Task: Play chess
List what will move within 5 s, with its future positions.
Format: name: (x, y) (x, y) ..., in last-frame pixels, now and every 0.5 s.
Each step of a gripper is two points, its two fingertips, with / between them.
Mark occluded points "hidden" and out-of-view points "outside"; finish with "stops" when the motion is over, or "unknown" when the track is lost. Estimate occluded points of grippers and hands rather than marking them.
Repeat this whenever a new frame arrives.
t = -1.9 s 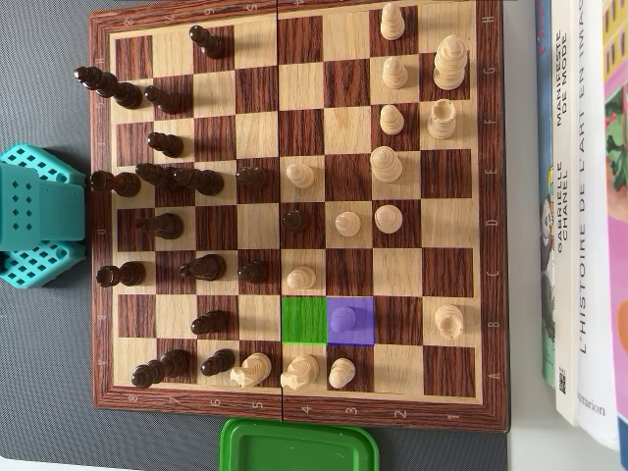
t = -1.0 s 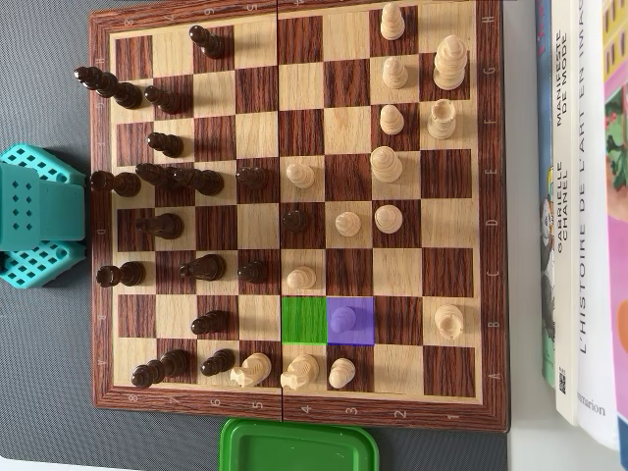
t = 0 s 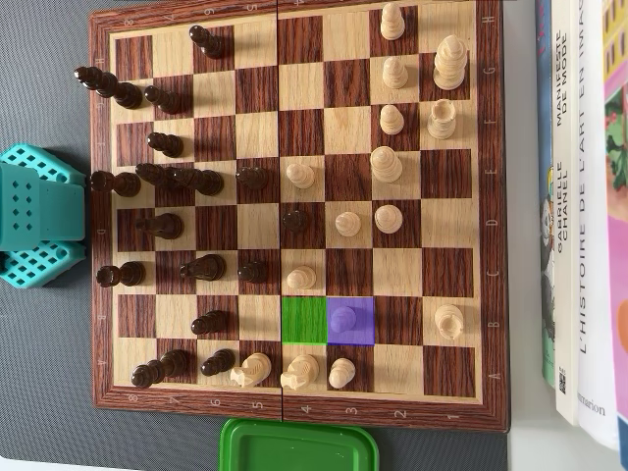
gripper: outside outside outside outside outside (144, 213)/(143, 236) (175, 242)/(174, 263) (263, 254)/(263, 273) (310, 288)/(309, 306) (326, 301)/(326, 319) (325, 307)/(324, 325)

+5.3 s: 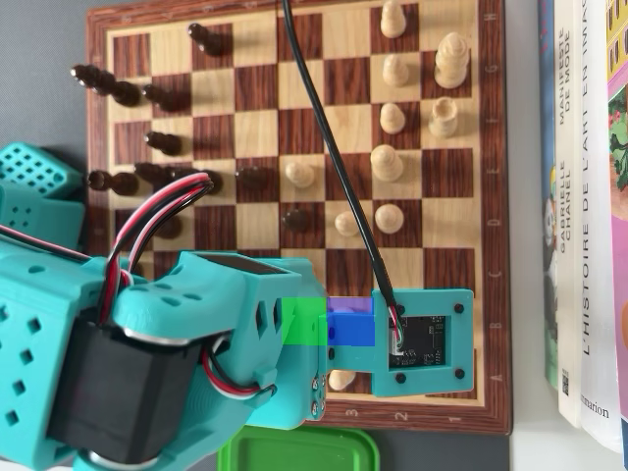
gripper: (325, 307)/(324, 325) (325, 306)/(324, 324) (339, 309)/(338, 326) (346, 311)/(346, 328) (346, 311)/(346, 328) (346, 311)/(346, 328) (346, 311)/(346, 314) (345, 311)/(345, 314) (318, 309)/(318, 312) (296, 308)/(296, 311) (287, 309)/(287, 312)

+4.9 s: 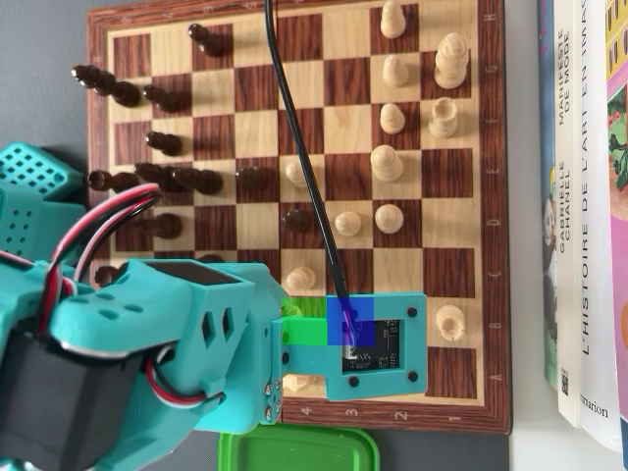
gripper: (287, 310)/(287, 313) (295, 317)/(295, 320) (297, 314)/(296, 316) (297, 314)/(296, 316) (297, 314)/(297, 317) (297, 314)/(297, 322) (298, 314)/(298, 325) (299, 317)/(299, 328) (298, 328)/(298, 341) (274, 327)/(273, 342) (296, 233)/(295, 252)

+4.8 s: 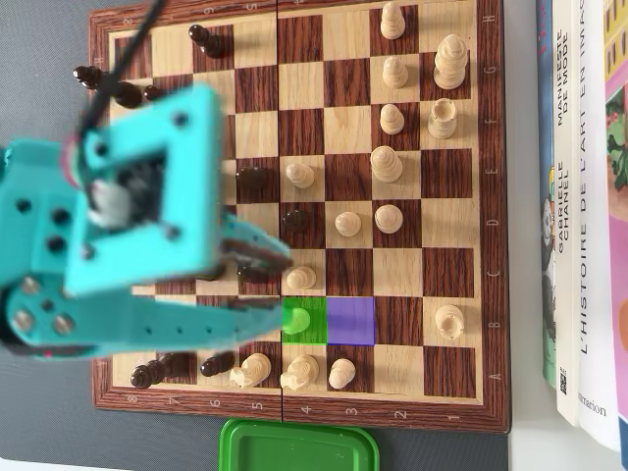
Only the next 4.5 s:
gripper: (291, 268)/(290, 285) (260, 213)/(258, 236) outside outside outside outside outside stops

